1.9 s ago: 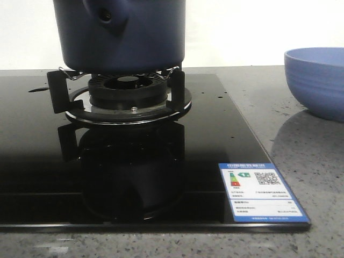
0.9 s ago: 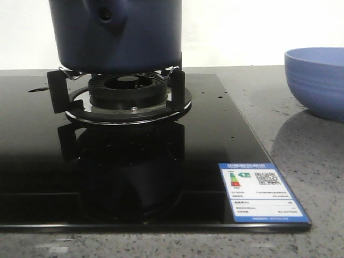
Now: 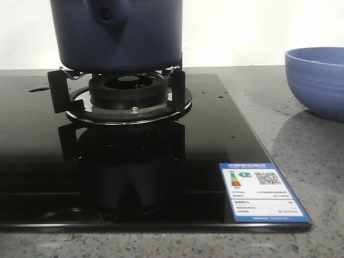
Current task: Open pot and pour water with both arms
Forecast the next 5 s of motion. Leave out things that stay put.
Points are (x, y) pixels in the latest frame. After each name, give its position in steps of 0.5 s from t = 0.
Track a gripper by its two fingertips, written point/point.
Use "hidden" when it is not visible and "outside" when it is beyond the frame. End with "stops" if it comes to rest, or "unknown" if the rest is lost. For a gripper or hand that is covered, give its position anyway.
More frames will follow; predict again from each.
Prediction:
light blue bowl: (319, 83) (319, 83) (317, 77) (301, 16) hidden hidden hidden hidden hidden hidden hidden

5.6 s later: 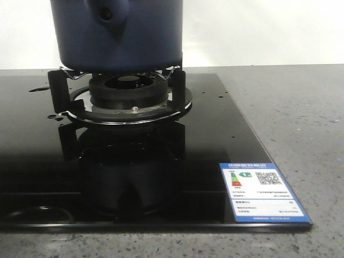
light blue bowl: hidden (309, 6) (309, 58) (309, 78) (310, 79) stops
right gripper: outside outside (334, 7)/(342, 12) (332, 17)/(342, 22) (333, 18)/(342, 23) outside outside outside outside outside outside

